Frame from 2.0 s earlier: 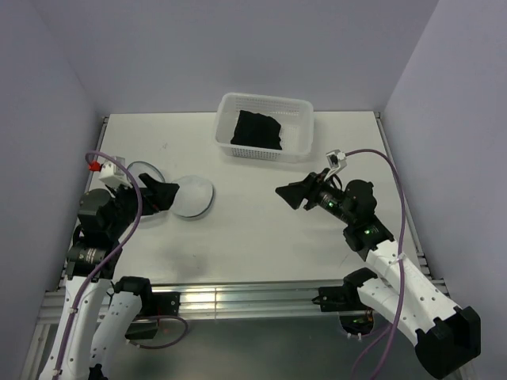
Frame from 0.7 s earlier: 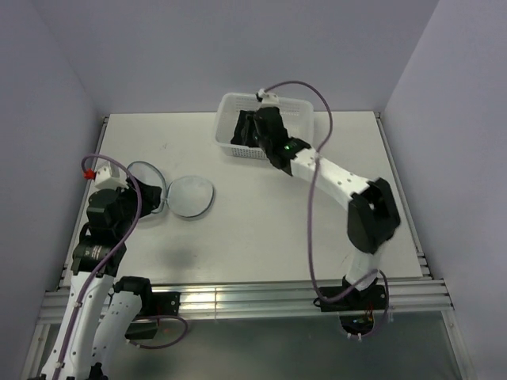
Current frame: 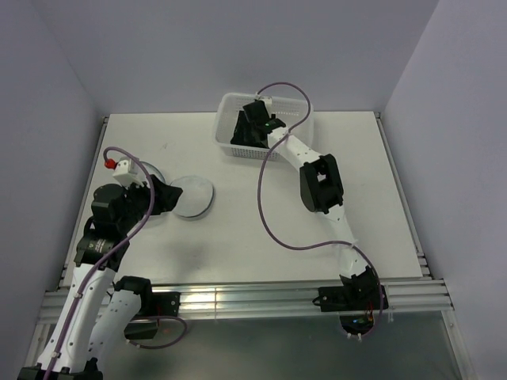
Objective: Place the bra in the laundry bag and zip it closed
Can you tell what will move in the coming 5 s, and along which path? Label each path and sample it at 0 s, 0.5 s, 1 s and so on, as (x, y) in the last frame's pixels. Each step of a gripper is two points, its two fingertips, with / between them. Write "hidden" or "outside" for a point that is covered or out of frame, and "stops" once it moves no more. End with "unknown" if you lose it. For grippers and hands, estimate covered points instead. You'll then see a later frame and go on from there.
black bra: (257, 131) (256, 131) (257, 123) (271, 123) (295, 183) (285, 219) (267, 181) (274, 208) (268, 229) stops
robot's left gripper: (165, 191)/(180, 189) (165, 190)/(180, 189) (164, 190)/(179, 188) (164, 189)/(179, 187) (165, 189)/(180, 188) (179, 186)/(192, 185) (186, 187)/(198, 187) (193, 187)/(204, 187) (206, 200)/(217, 198) (219, 204)/(235, 202) (226, 192)/(240, 190)
robot's right gripper: (251, 138)/(266, 138) (261, 140)/(261, 140) (261, 90)/(261, 90) (277, 86)/(277, 86) (302, 141)/(302, 141) (292, 158)/(292, 158) (274, 136)/(274, 136) (286, 143)/(286, 143) (263, 164)/(263, 164) (267, 156)/(278, 155) (272, 203)/(278, 203)

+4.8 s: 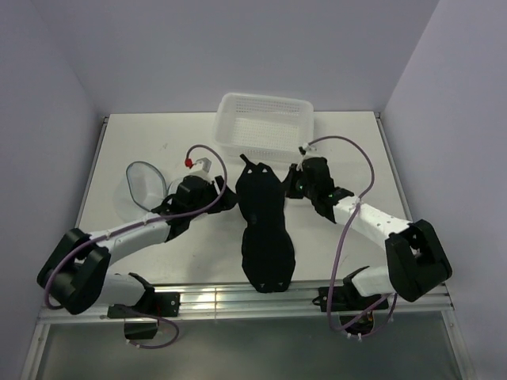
black bra: (266, 226) (266, 226) (266, 226) (266, 226) (266, 228) (265, 222) (258, 204) (256, 206) (264, 228) (268, 244) (269, 245)
robot's left gripper: (224, 199)/(238, 197) (233, 171)/(247, 169) (237, 169)/(250, 168) (245, 169)/(251, 169) (248, 172)/(248, 172) (252, 151)/(252, 151) (250, 132)/(250, 132) (245, 153)/(245, 153) (258, 181)/(258, 181) (259, 188)/(259, 188) (259, 186)/(259, 186)
robot's right gripper: (279, 186)/(279, 186) (275, 192)/(283, 193) (275, 191)/(283, 192) (276, 183)/(284, 183) (277, 189)/(291, 190) (272, 218)/(272, 218) (260, 195)/(260, 195) (260, 181)/(271, 182) (259, 162)/(275, 162) (254, 177)/(271, 178) (253, 177)/(255, 177)

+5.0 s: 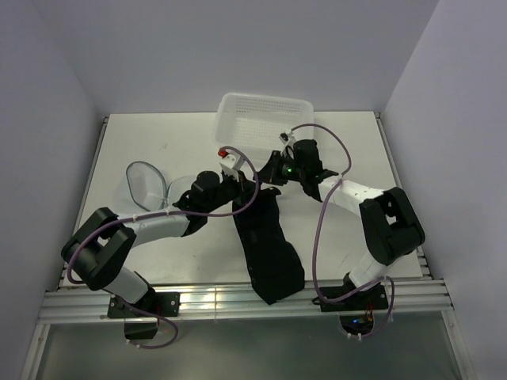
black bra: (269, 245) (269, 234) (265, 219) (266, 217) (265, 220) (263, 225) (263, 227) (262, 232) stops
robot's left gripper: (259, 186)/(259, 186) (238, 177)/(256, 183) (253, 215)/(253, 215) (259, 213)/(259, 213) (260, 209)/(260, 209) (257, 204)/(261, 203) (234, 221)/(245, 220) (241, 232)/(241, 232) (235, 233)/(241, 231) (227, 220)/(245, 218) (235, 225)/(254, 224)
robot's right gripper: (254, 177)/(254, 177) (253, 151)/(253, 151) (253, 135)/(253, 135) (258, 145)/(258, 145) (264, 184)/(264, 184) (269, 208)/(269, 208) (265, 201)/(265, 201) (245, 222)/(245, 222) (236, 238)/(253, 236) (272, 213)/(289, 215) (278, 225)/(294, 231)

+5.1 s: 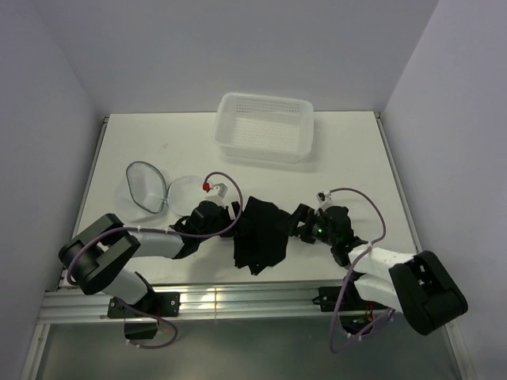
black bra: (261, 234) (260, 234) (259, 234) (262, 220) (264, 210) (265, 204) (263, 185) (256, 157) (231, 156) (220, 171) (217, 191)
white mesh laundry bag: (162, 195) (162, 195) (162, 195) (162, 195) (162, 195) (164, 194) (173, 193) (222, 193) (230, 205) (222, 206) (215, 203)
robot's left gripper: (237, 224)/(254, 223) (245, 224)/(248, 224) (246, 223)/(247, 223) (205, 192)/(219, 188) (125, 194)/(139, 181) (126, 188)/(137, 180) (153, 183)/(153, 183) (196, 186)/(196, 186) (195, 202)/(195, 202) (194, 197)/(194, 197) (195, 190)/(195, 190)
robot's right gripper: (276, 225)/(290, 230) (266, 226)/(278, 231) (262, 224)/(264, 225) (262, 210)/(262, 210) (266, 206)/(266, 206) (267, 205)/(268, 205) (265, 187)/(265, 186) (261, 149)/(261, 149) (230, 153)/(231, 153) (216, 169)/(217, 169) (216, 195)/(216, 195)

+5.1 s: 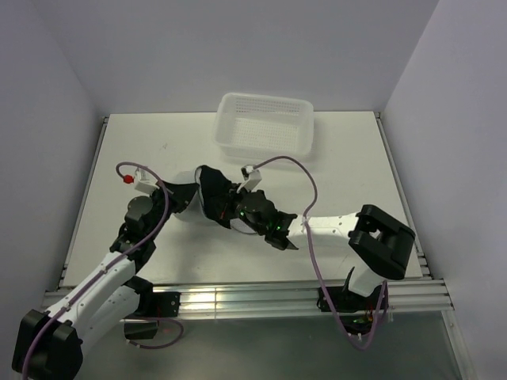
black bra: (216, 196) (217, 205) (235, 203) (231, 208) (224, 203) (222, 208) (220, 213) (222, 202) (223, 190) (220, 196) (224, 195)
white mesh laundry bag: (214, 203) (215, 211) (239, 217) (230, 210) (225, 198) (220, 209) (220, 211) (227, 195) (233, 180) (226, 193) (232, 186)
robot's left gripper: (197, 184)/(197, 184) (208, 191)/(208, 191) (226, 193)/(226, 193) (225, 210)/(225, 210) (223, 211)/(223, 211) (212, 206)/(212, 206) (212, 208)/(212, 208) (212, 209)/(212, 209) (209, 197)/(209, 197) (207, 203)/(207, 203) (214, 210)/(214, 210)
robot's right gripper: (211, 199)/(212, 199) (203, 204)/(204, 204) (225, 203)/(225, 203) (223, 207)/(223, 207) (206, 202)/(224, 203) (219, 193)/(242, 193) (270, 217)/(285, 219) (267, 212)/(267, 212) (272, 158)/(272, 158) (271, 170)/(271, 170) (270, 146)/(270, 146)

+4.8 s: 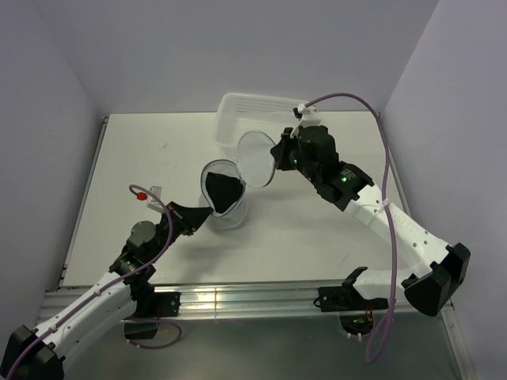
black bra: (223, 192) (226, 202) (234, 211) (234, 221) hidden hidden hidden hidden hidden hidden hidden
white mesh laundry bag: (234, 184) (230, 191) (235, 207) (235, 225) (226, 237) (222, 243) (222, 244) (223, 241) (227, 232) (232, 216) (241, 216)
robot's left gripper: (211, 208)/(211, 208) (226, 215)/(226, 215) (238, 214)/(238, 214) (219, 219)/(225, 217) (193, 218)/(205, 214) (175, 206)/(185, 197) (182, 204)/(191, 196) (194, 206)/(204, 197) (206, 205)/(213, 200) (214, 201)/(214, 201) (205, 187)/(208, 186)
robot's right gripper: (273, 150)/(273, 150) (246, 162)/(246, 162) (240, 161)/(240, 161) (241, 203)/(241, 203) (230, 215)/(231, 215) (220, 227)/(223, 225) (210, 239)/(223, 227) (207, 246)/(224, 229) (223, 240)/(244, 224) (235, 215)/(235, 215) (220, 215)/(220, 215)

